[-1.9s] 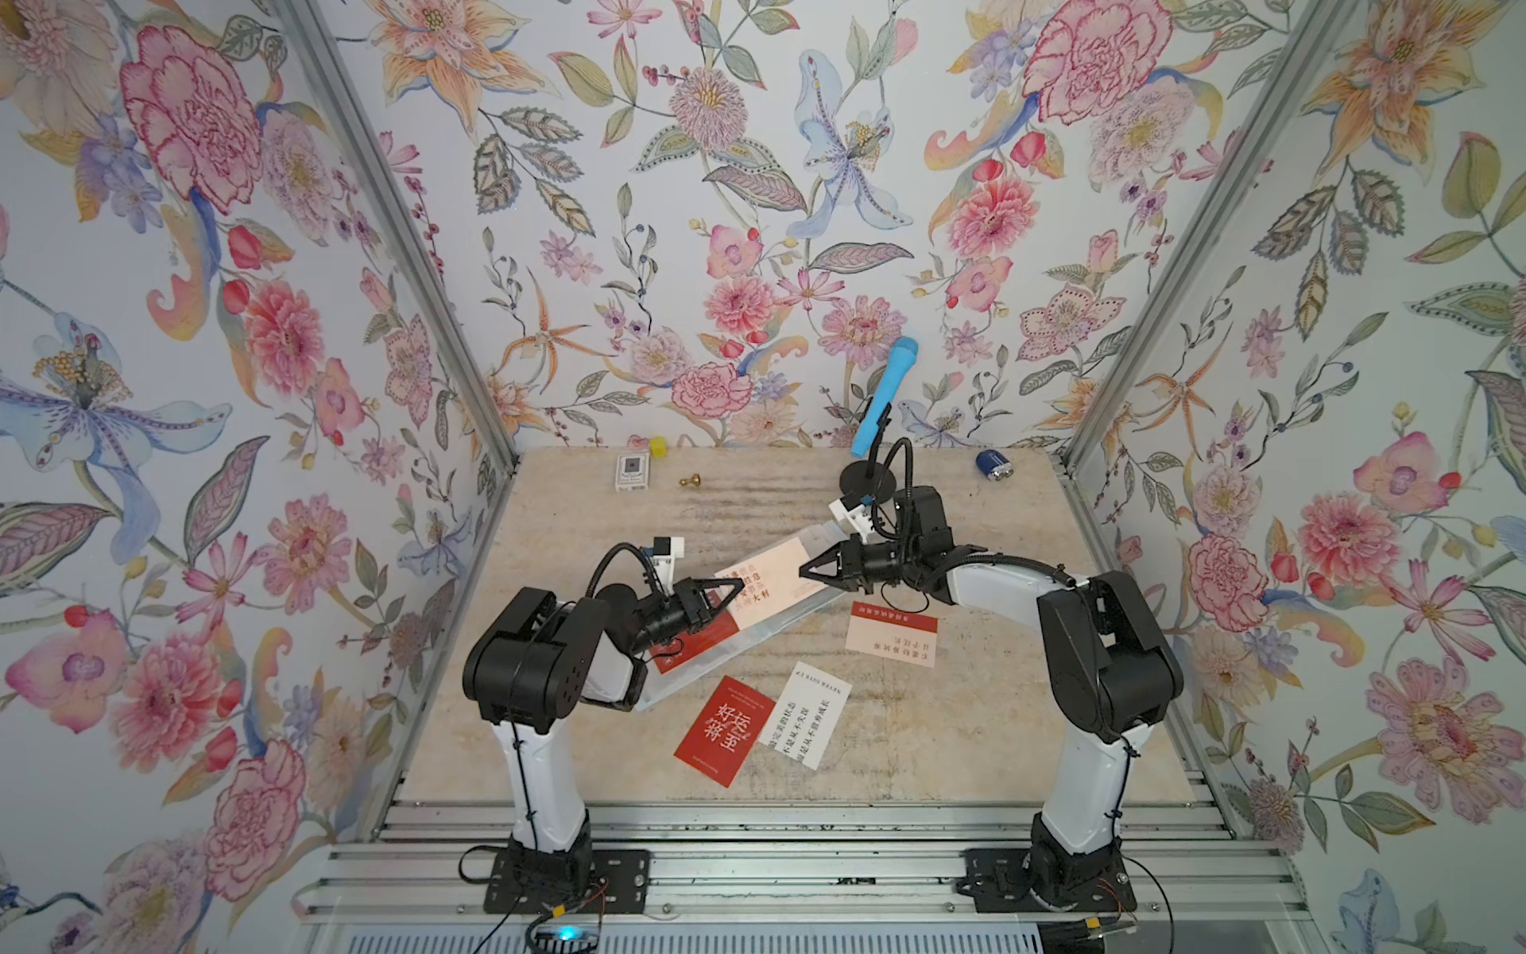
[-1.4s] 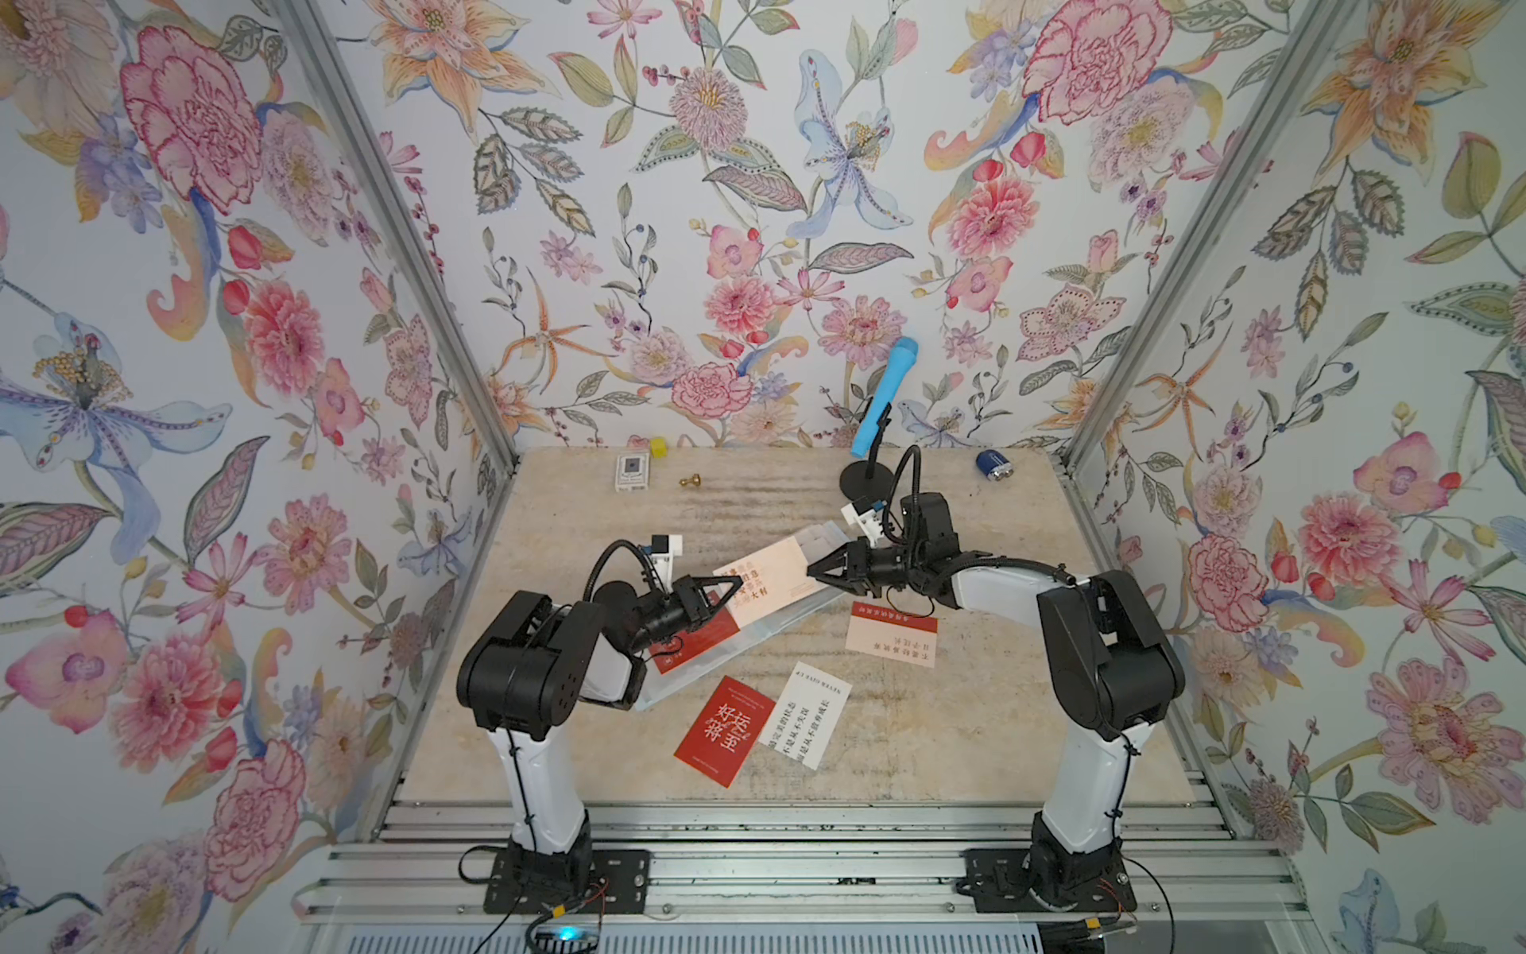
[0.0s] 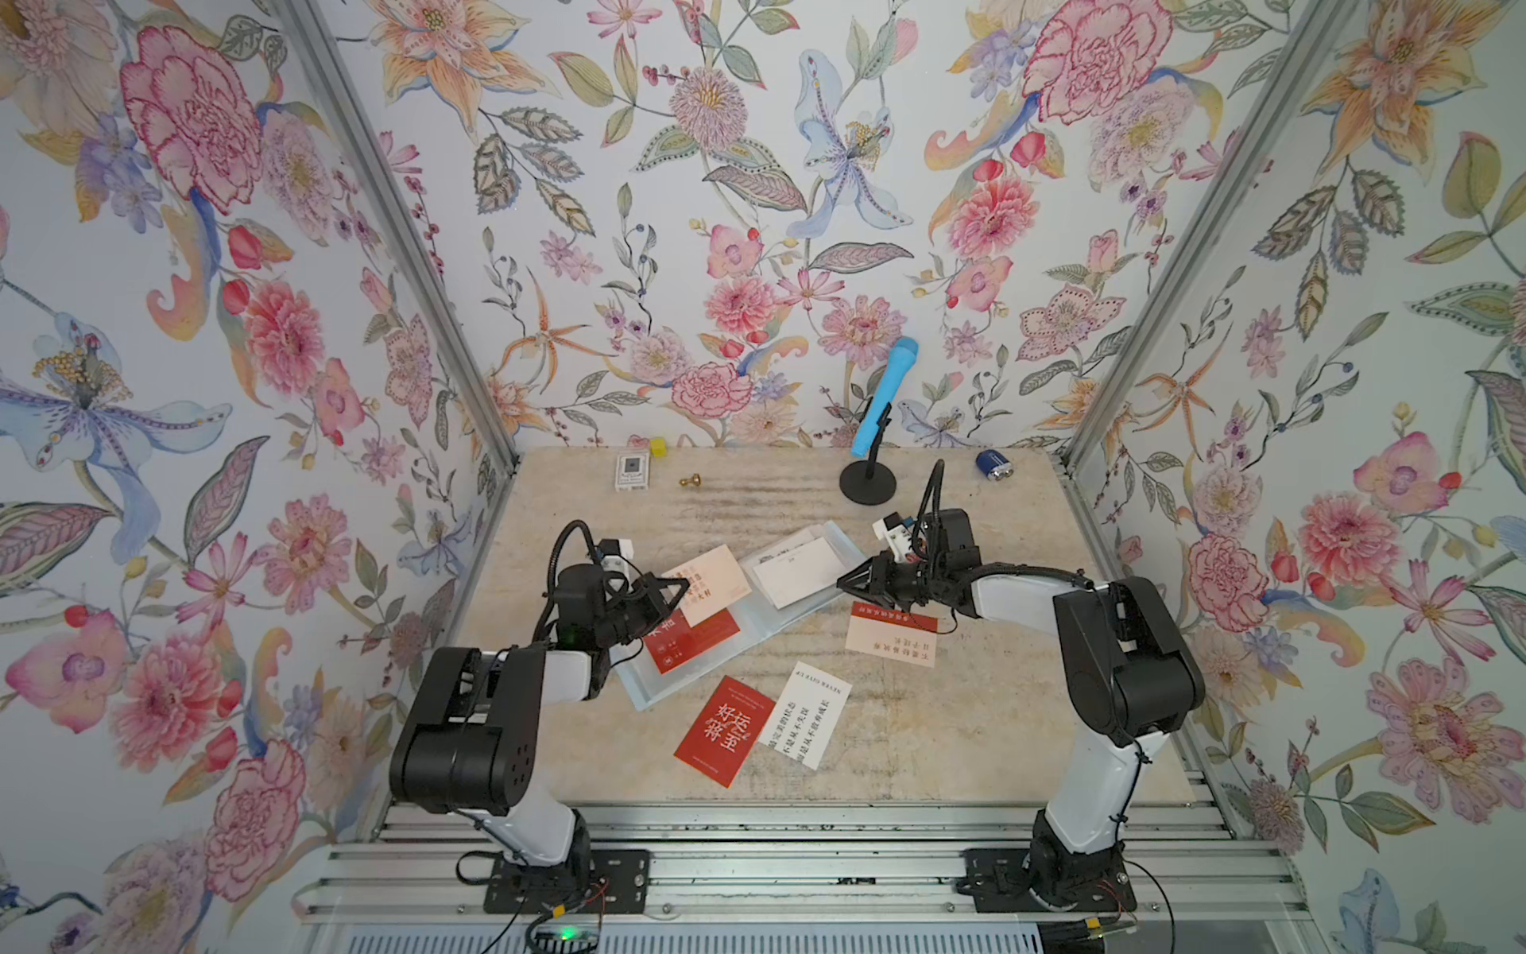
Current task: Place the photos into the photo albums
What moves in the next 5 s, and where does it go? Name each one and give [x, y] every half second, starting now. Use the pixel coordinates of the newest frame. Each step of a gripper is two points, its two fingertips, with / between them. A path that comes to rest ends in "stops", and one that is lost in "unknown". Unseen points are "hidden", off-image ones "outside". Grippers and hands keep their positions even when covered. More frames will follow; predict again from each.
peach card with red characters: [703, 584] [700, 584] [701, 596] [703, 599] [703, 601] [703, 601] [703, 603] [710, 607] [718, 613] [722, 613] [727, 603]
robot's left gripper: [686, 583]/[686, 583] [681, 579]/[681, 579] [681, 595]/[681, 595] [682, 598]/[682, 598] [685, 601]/[685, 601] [685, 602]/[685, 602] [684, 606]/[684, 605] [690, 610]/[690, 610] [697, 618]/[697, 618] [702, 619]/[702, 619] [705, 607]/[706, 606]

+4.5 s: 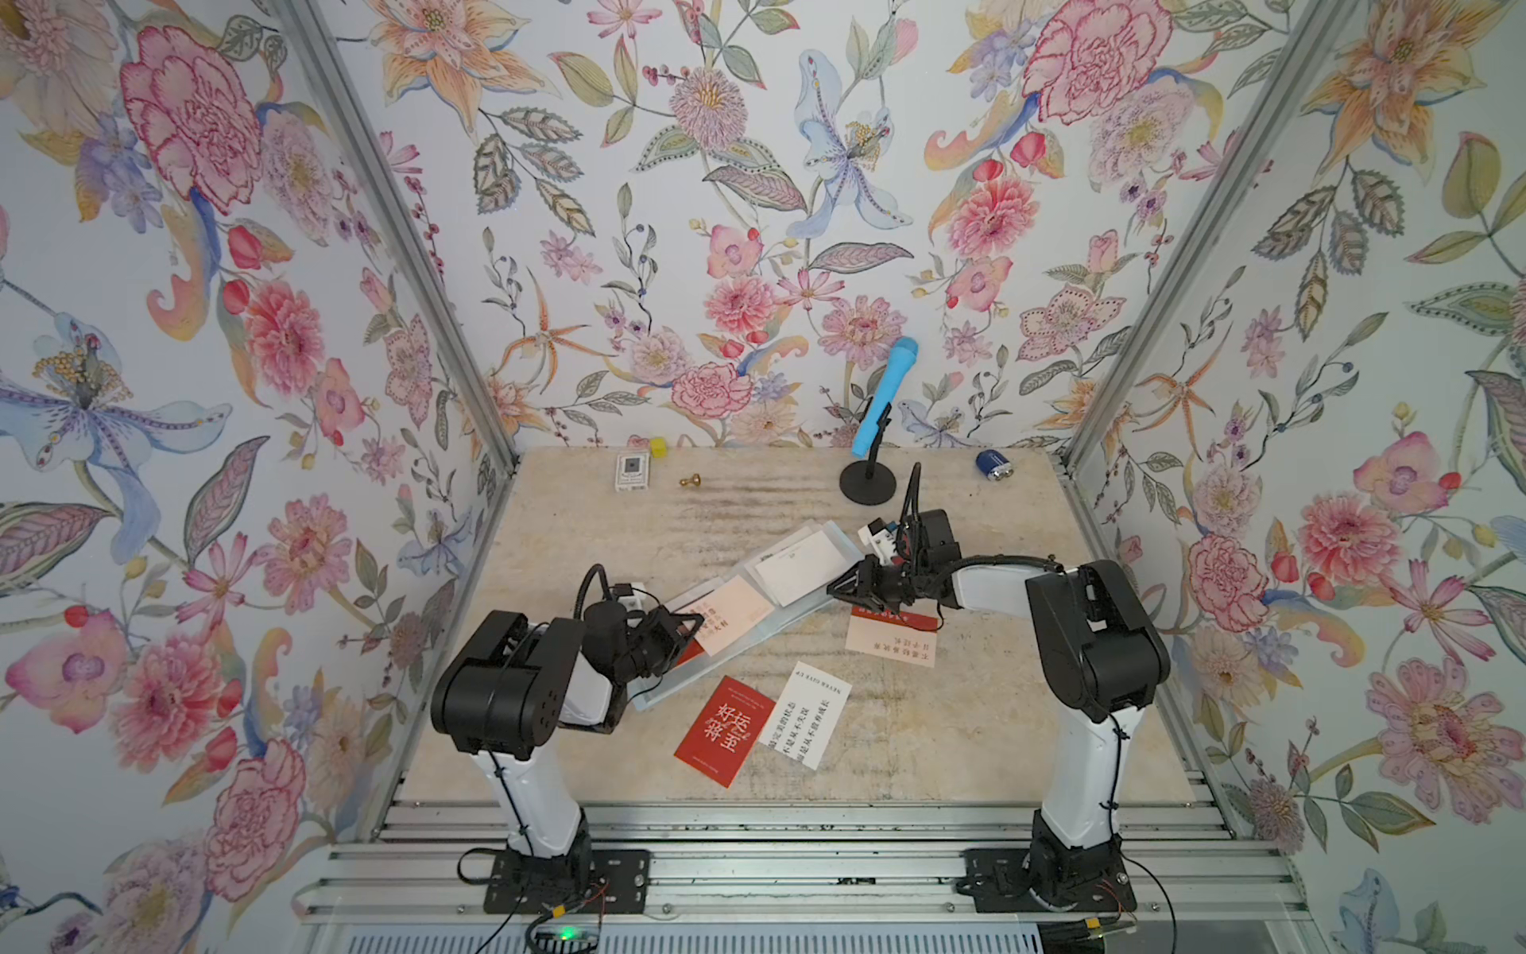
peach card with red characters: [722, 613] [727, 603] [735, 599] [746, 594] [758, 587] [772, 582] [782, 584] stops
robot's left gripper: [702, 619]/[702, 619] [705, 607]/[706, 606] [715, 608]/[715, 608] [726, 597]/[726, 597] [737, 590]/[738, 589] [744, 585]/[750, 579] [753, 591]/[762, 583] [757, 596]/[772, 585] [735, 592]/[760, 583] [690, 588]/[715, 579] [659, 614]/[683, 602]
robot's right gripper: [827, 589]/[833, 594] [827, 590]/[833, 594] [827, 590]/[833, 594] [826, 591]/[832, 595] [826, 593]/[832, 598] [827, 600]/[834, 604] [828, 600]/[834, 605] [829, 604]/[835, 608] [825, 612]/[831, 616] [760, 602]/[768, 603] [723, 624]/[732, 622]

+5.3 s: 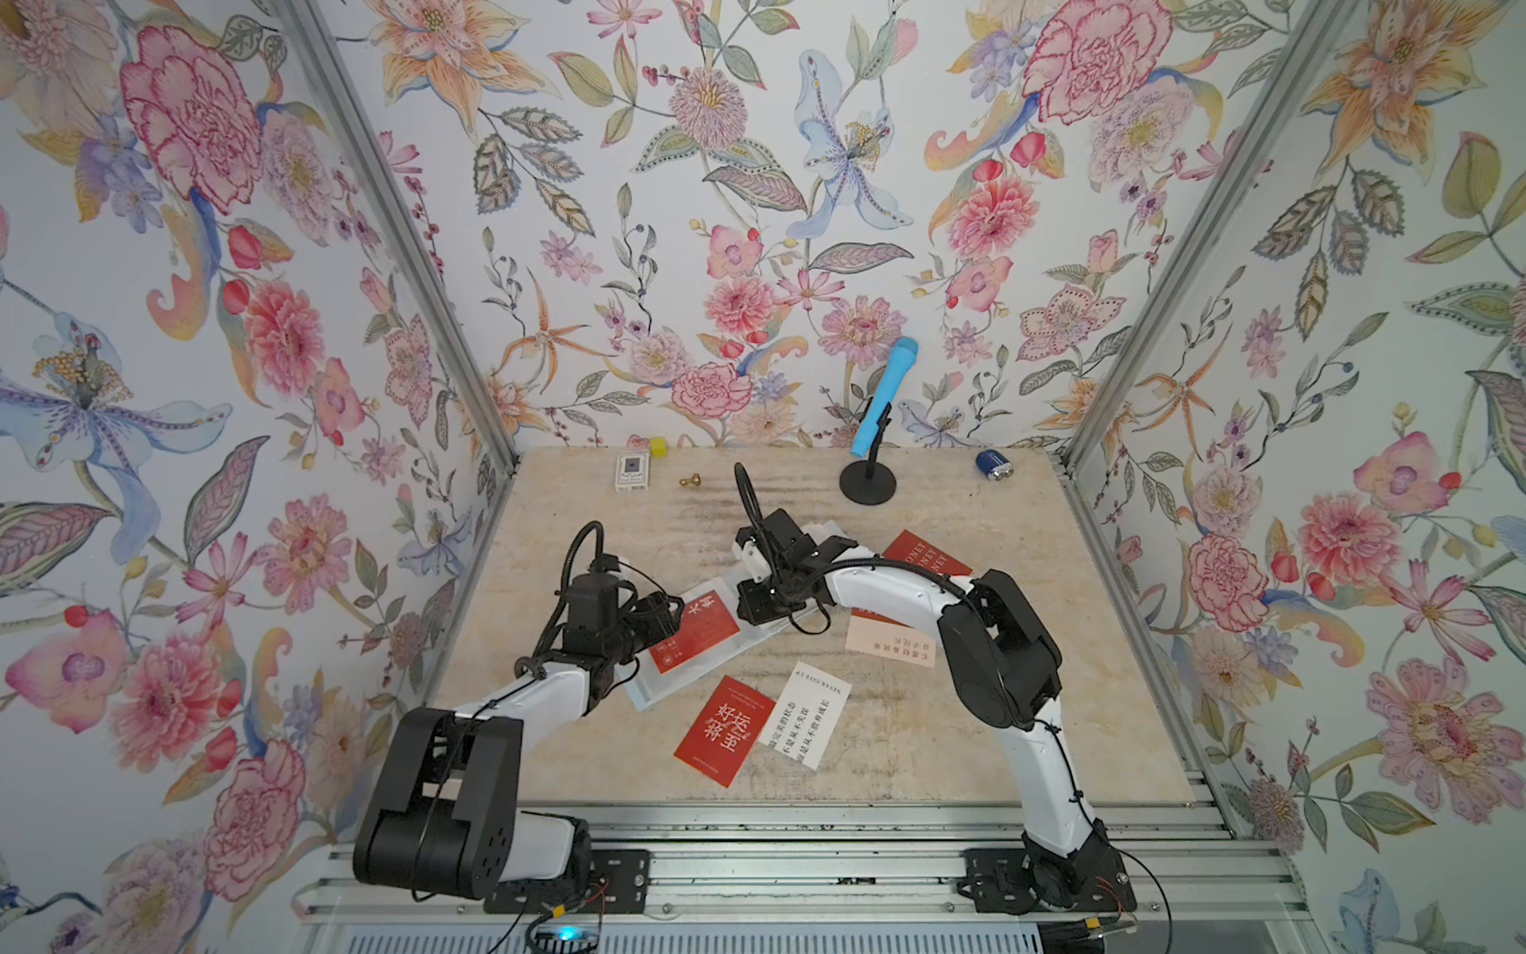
robot's left gripper: [658, 615]/[681, 603] [658, 616]/[682, 603] [659, 615]/[683, 603] [659, 617]/[683, 605] [660, 617]/[683, 605] [659, 622]/[682, 610] [640, 652]/[663, 638] [643, 658]/[665, 644] [643, 653]/[665, 639] [643, 646]/[665, 632] [644, 637]/[666, 623]

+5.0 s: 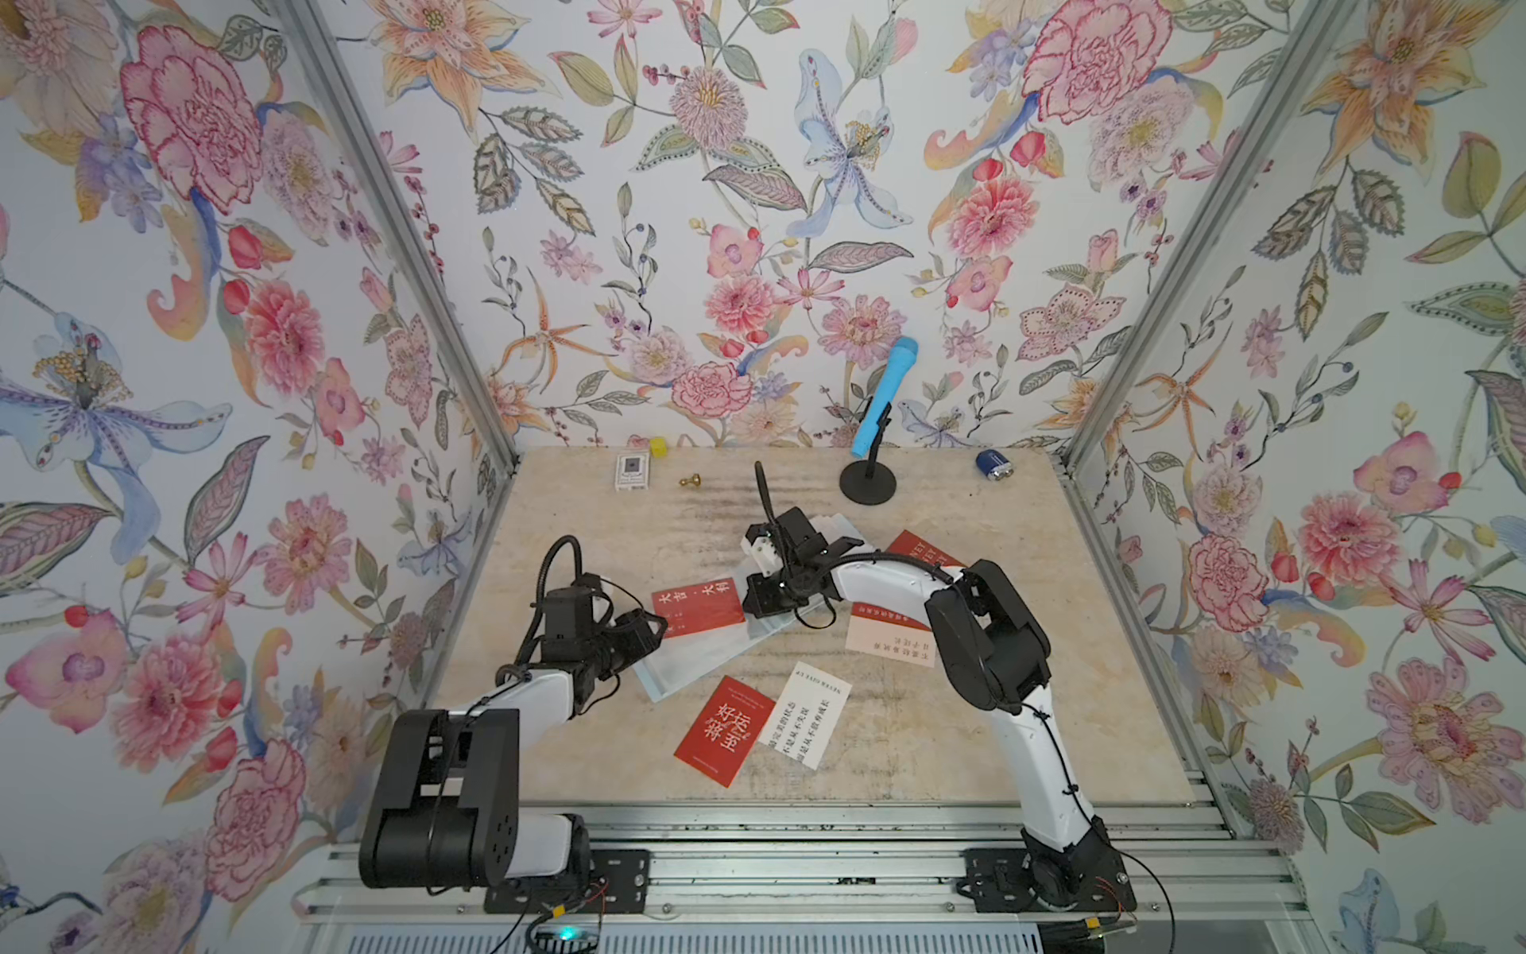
peach card with red characters: hidden hidden hidden hidden hidden [801, 568] [794, 572] [776, 578] [756, 582] stops
red card with a row of characters: [699, 608] [697, 608] [696, 608] [697, 607] [699, 606] [697, 600] [678, 596] [657, 586] [646, 569] [676, 561] [684, 551]
translucent pale blue photo album: [749, 608] [749, 608] [749, 608] [749, 608] [749, 608] [746, 607] [735, 603] [715, 601] [694, 601] stops
robot's left gripper: [644, 637]/[666, 623] [649, 626]/[669, 612] [647, 624]/[667, 611] [650, 625]/[667, 613] [662, 618]/[669, 612] [664, 602]/[664, 602] [653, 600]/[653, 600] [615, 602]/[615, 602] [620, 565]/[621, 565] [662, 550]/[669, 547] [699, 542]/[711, 536]
robot's right gripper: [745, 608]/[749, 607] [745, 608]/[749, 607] [745, 608]/[749, 607] [745, 608]/[749, 607] [745, 608]/[749, 607] [775, 600]/[782, 600] [843, 559]/[852, 561] [847, 559]/[857, 561] [822, 570]/[832, 572] stops

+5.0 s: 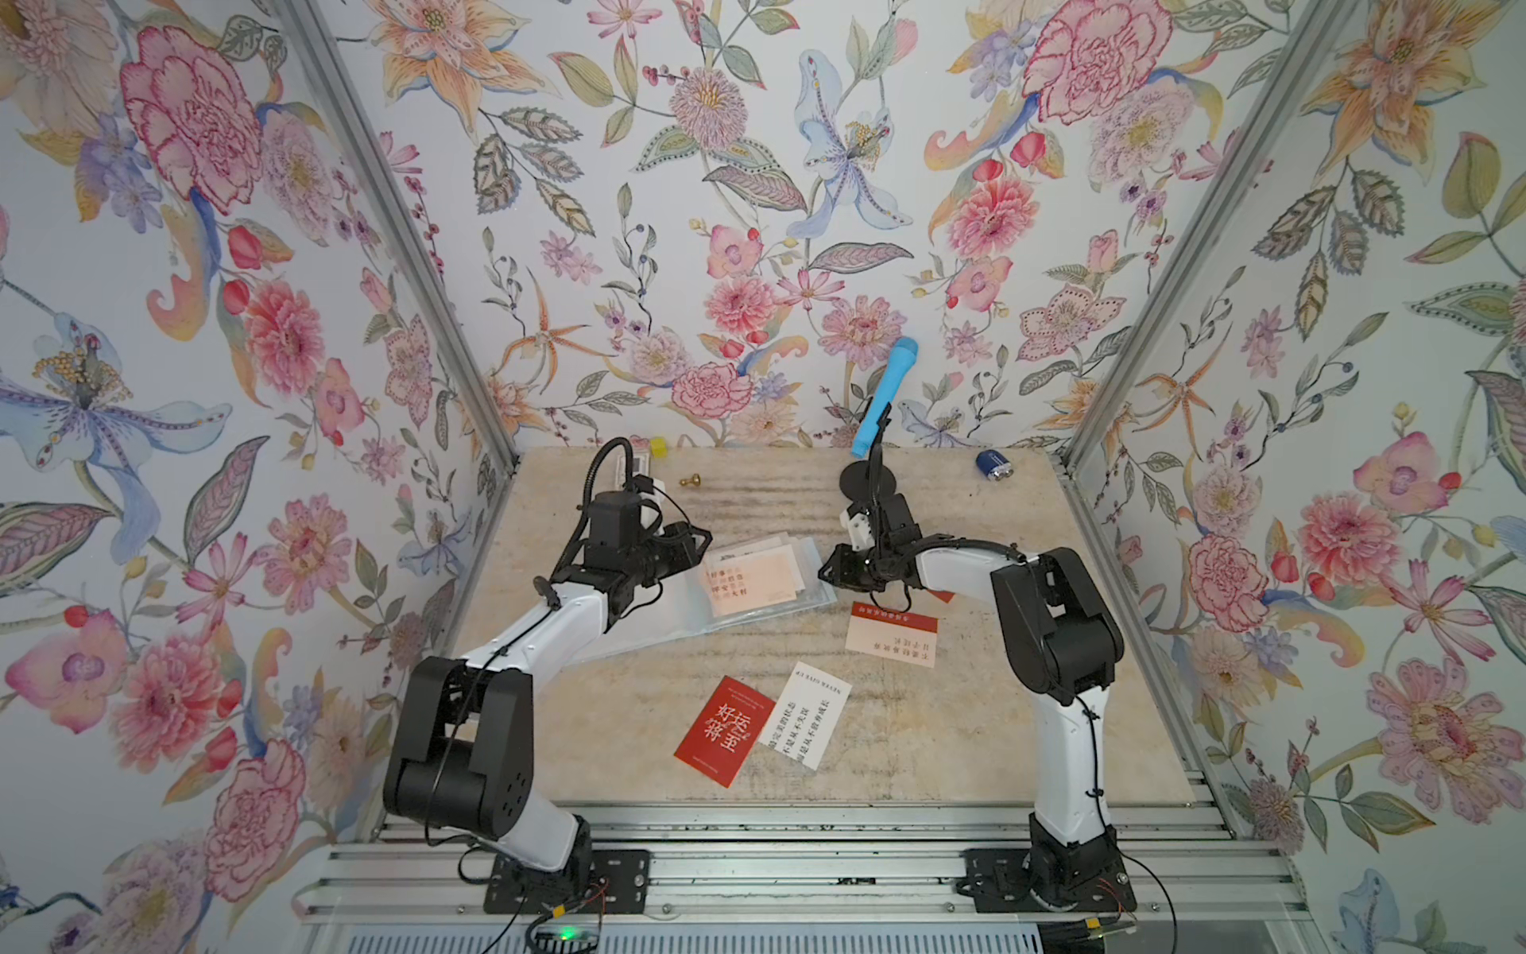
robot's left gripper: [699, 542]/[711, 536] [739, 539]/[755, 533] [759, 521]/[775, 516] [759, 546]/[776, 543] [793, 582]/[810, 582] [818, 610]/[835, 613] [828, 618]/[846, 620] [838, 619]/[856, 622] stops
robot's right gripper: [818, 575]/[828, 577] [821, 581]/[830, 584] [842, 582]/[851, 584] [870, 588]/[880, 591] [925, 626]/[934, 633] [932, 637]/[943, 645] [929, 642]/[940, 651] [924, 636]/[935, 645] [921, 624]/[928, 633] [930, 636]/[941, 645] [919, 631]/[929, 639]

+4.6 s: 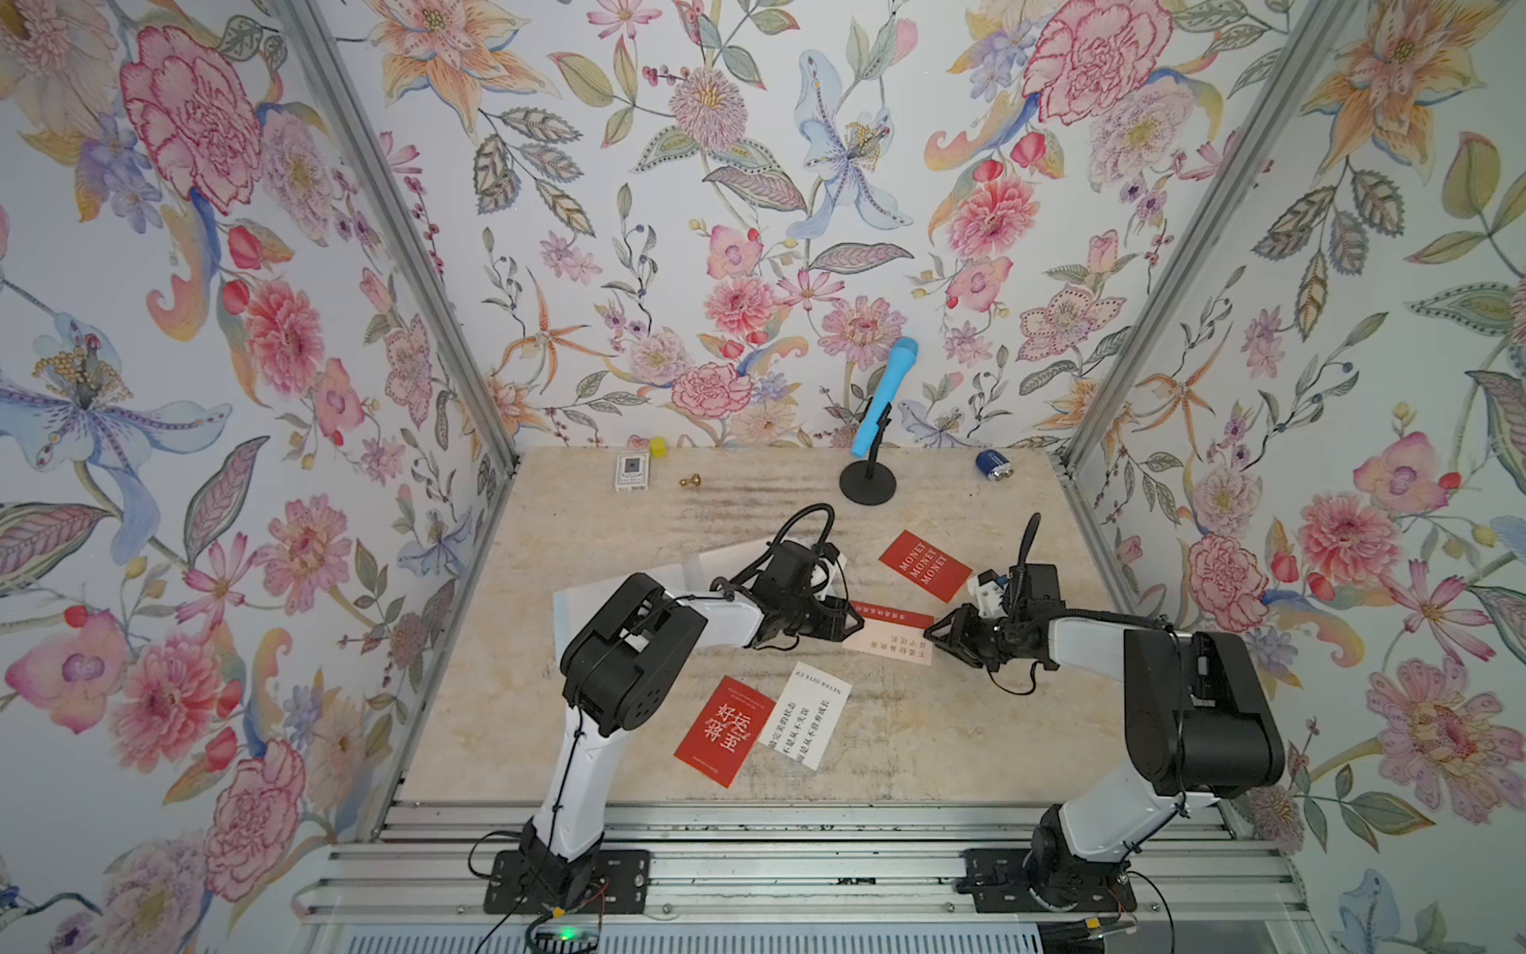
peach card with red stripe: [889, 632] [887, 628] [886, 620] [885, 611] [881, 607] [881, 605] [882, 603] [883, 600] [885, 589] [872, 580] [858, 572]
robot's left gripper: [846, 622]/[863, 625] [846, 621]/[863, 624] [847, 621]/[864, 623] [847, 621]/[864, 623] [847, 620]/[864, 623] [847, 621]/[864, 623] [847, 621]/[864, 624] [831, 625]/[849, 628] [813, 594]/[830, 596] [798, 578]/[814, 579] [792, 570]/[805, 570]
robot's right gripper: [925, 635]/[935, 643] [920, 629]/[929, 637] [917, 606]/[925, 616] [914, 597]/[921, 607] [910, 587]/[914, 597] [895, 589]/[900, 598] [900, 597]/[901, 599] [904, 595]/[904, 595] [909, 584]/[909, 584] [897, 572]/[897, 572] [881, 562]/[881, 562]

